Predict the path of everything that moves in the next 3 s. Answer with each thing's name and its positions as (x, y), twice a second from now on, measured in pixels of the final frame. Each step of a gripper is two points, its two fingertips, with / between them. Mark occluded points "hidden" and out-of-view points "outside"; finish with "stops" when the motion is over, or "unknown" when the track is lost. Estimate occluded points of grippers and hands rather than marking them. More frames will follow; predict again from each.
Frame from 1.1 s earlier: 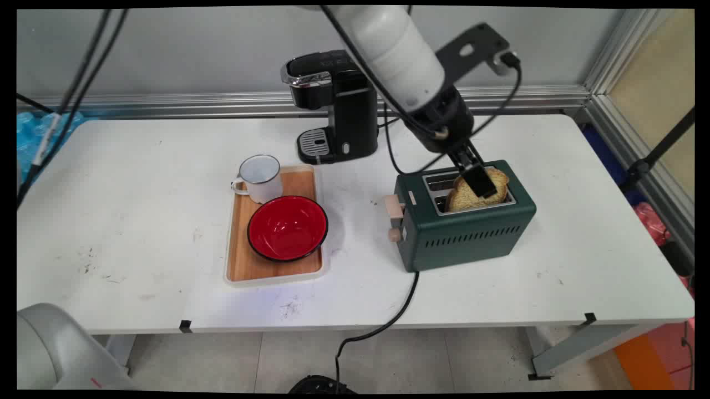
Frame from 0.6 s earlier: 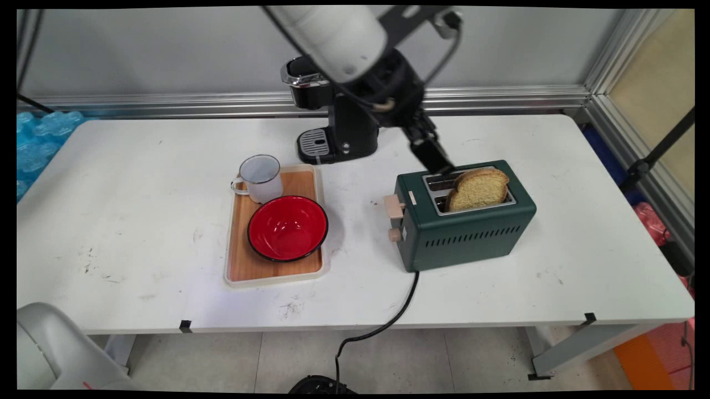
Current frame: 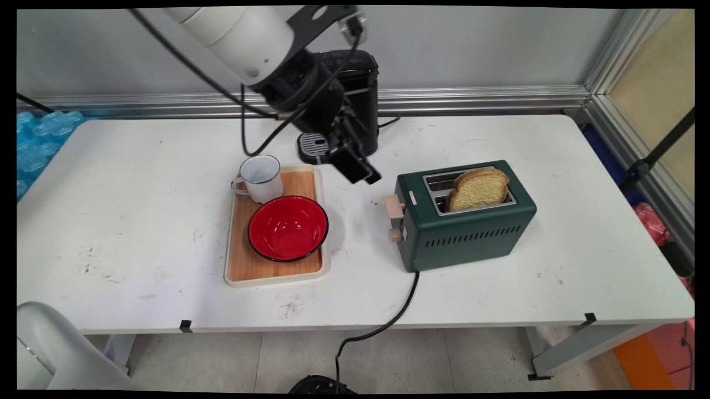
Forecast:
slice of bread: (478, 195) (478, 195) (478, 195) (478, 195) (478, 197) (476, 206) (476, 212)
beige toaster lever: (393, 206) (393, 206) (393, 206) (393, 206) (393, 209) (393, 219) (392, 225)
robot gripper: (361, 181)/(375, 180) (357, 201)/(372, 199) (363, 208)/(377, 205) (373, 208)/(387, 203) (381, 211)/(394, 205) (383, 222)/(395, 215) (383, 230)/(394, 223)

